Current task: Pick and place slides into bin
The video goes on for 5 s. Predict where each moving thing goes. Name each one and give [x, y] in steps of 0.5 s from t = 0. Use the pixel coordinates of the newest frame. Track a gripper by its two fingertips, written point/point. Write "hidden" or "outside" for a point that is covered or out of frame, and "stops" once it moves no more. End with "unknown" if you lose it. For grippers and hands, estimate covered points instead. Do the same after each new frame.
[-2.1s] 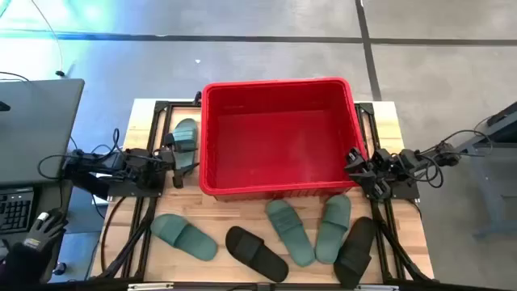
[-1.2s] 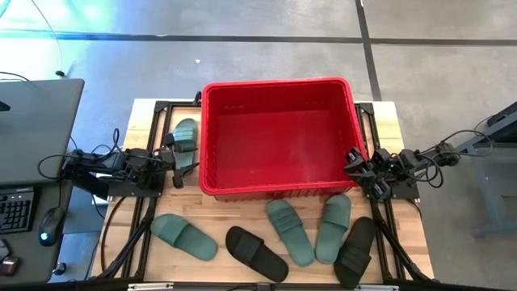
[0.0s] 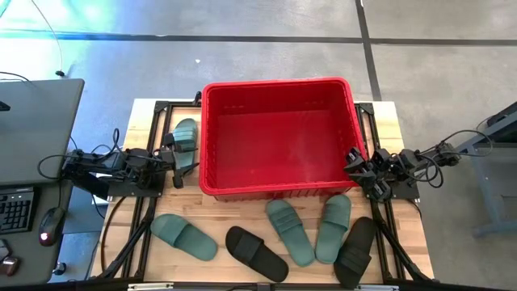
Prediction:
left gripper: [199, 163]/[198, 149] [199, 159]/[196, 145] [184, 132]/[175, 116] [164, 81]/[147, 69] [159, 70]/[140, 58] [163, 73]/[145, 62] [188, 89]/[175, 73] [192, 137]/[189, 122] [184, 146]/[187, 133] [182, 147]/[186, 135] [179, 142]/[190, 138]
right gripper: [345, 169]/[348, 164] [345, 169]/[348, 164] [345, 169]/[348, 164] [348, 153]/[348, 148] [355, 142]/[356, 136] [365, 133]/[367, 127] [371, 136]/[374, 129] [337, 132]/[337, 121] [320, 137]/[320, 126] [316, 141]/[316, 130] [316, 141]/[316, 131]

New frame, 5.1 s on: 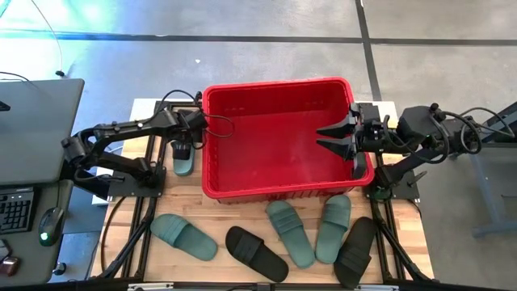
green slide sandal: [184, 146] [185, 143] [188, 143] [189, 145] [189, 145] [190, 145] [190, 144] [189, 144] [189, 144] [189, 138] [191, 129]
green slide sandal: [291, 234] [291, 234] [291, 234] [292, 235] [292, 235] [292, 236] [293, 238] [294, 240] [295, 242] [297, 245] [298, 247]
left gripper: [178, 141]/[191, 139] [179, 140]/[190, 137] [180, 139]/[192, 135] [180, 140]/[193, 135] [181, 143]/[193, 136] [182, 145]/[194, 138] [183, 145]/[194, 139] [184, 145]/[193, 139] [185, 145]/[193, 140] [185, 139]/[193, 134] [187, 129]/[195, 125]
right gripper: [316, 141]/[316, 131] [316, 141]/[316, 131] [315, 142]/[315, 132] [314, 144]/[314, 134] [312, 147]/[312, 137] [311, 150]/[311, 140] [309, 148]/[309, 139] [308, 146]/[308, 136] [306, 143]/[307, 134] [304, 144]/[305, 135] [301, 145]/[302, 137]

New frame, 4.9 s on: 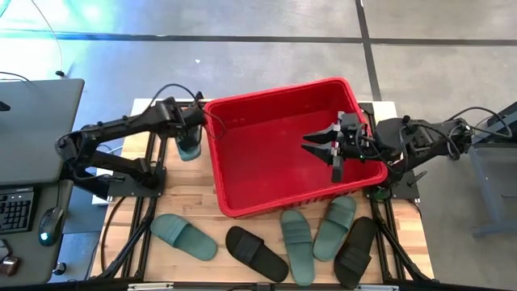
green slide sandal: [189, 133] [206, 125] [239, 155] [244, 157] [244, 157] [244, 157] [243, 155] [240, 147] stops
left gripper: [185, 133]/[193, 129] [201, 124]/[209, 120] [236, 150]/[244, 148] [241, 146]/[251, 145] [247, 135]/[259, 129] [255, 119]/[261, 110] [259, 108]/[260, 99] [249, 132]/[252, 125] [223, 174]/[229, 168] [206, 208]/[213, 203] [189, 243]/[198, 239]
right gripper: [301, 145]/[302, 137] [301, 145]/[302, 136] [301, 144]/[302, 135] [301, 153]/[302, 144] [307, 188]/[306, 180] [303, 212]/[301, 205] [290, 211]/[289, 203] [276, 183]/[276, 177] [270, 181]/[269, 169] [277, 208]/[276, 186] [284, 236]/[282, 202]

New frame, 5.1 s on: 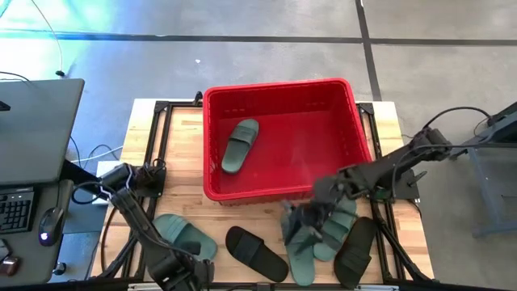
green slide sandal: [298, 247] [297, 242] [295, 238] [295, 239] [288, 226] [271, 188] [278, 130] [273, 137] [273, 141] [271, 144] [270, 146]
right gripper: [286, 242]/[284, 205] [289, 237]/[292, 214] [292, 232]/[301, 222] [292, 231]/[303, 227] [284, 220]/[292, 214] [267, 190]/[270, 179] [272, 132]/[276, 123] [269, 137]/[274, 130] [269, 140]/[275, 134] [267, 141]/[274, 136] [266, 142]/[274, 138]

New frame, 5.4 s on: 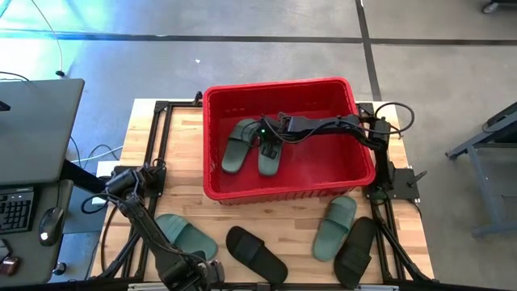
right gripper: [266, 143]/[274, 140] [265, 143]/[273, 140] [266, 144]/[275, 141] [266, 145]/[277, 143] [267, 148]/[277, 144] [267, 151]/[275, 143] [272, 162]/[280, 152] [295, 206]/[308, 199] [311, 233]/[328, 227] [318, 235]/[335, 228] [324, 237]/[343, 229]

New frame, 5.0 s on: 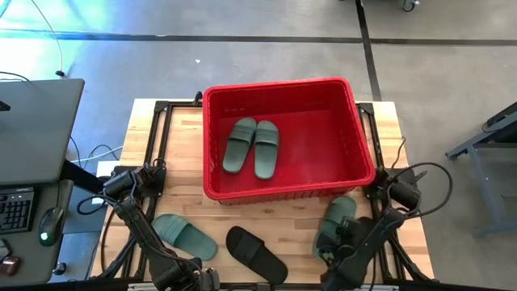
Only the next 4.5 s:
black slide sandal: [256, 255] [256, 255] [256, 255] [256, 255] [256, 255] [256, 255] [254, 253] [252, 252] [246, 248] [232, 238]
left gripper: [187, 263]/[198, 259] [185, 263]/[196, 260] [183, 264]/[195, 261] [190, 261]/[201, 257] [193, 258]/[206, 253] [199, 254]/[214, 249] [212, 252]/[226, 245] [225, 250]/[239, 242] [234, 247]/[247, 238] [223, 241]/[235, 232]
right gripper: [324, 237]/[343, 229] [323, 236]/[341, 227] [322, 235]/[340, 225] [322, 247]/[339, 246] [322, 250]/[340, 250] [320, 247]/[339, 247] [319, 245]/[336, 245] [317, 242]/[334, 243] [315, 240]/[332, 241] [313, 238]/[330, 240]

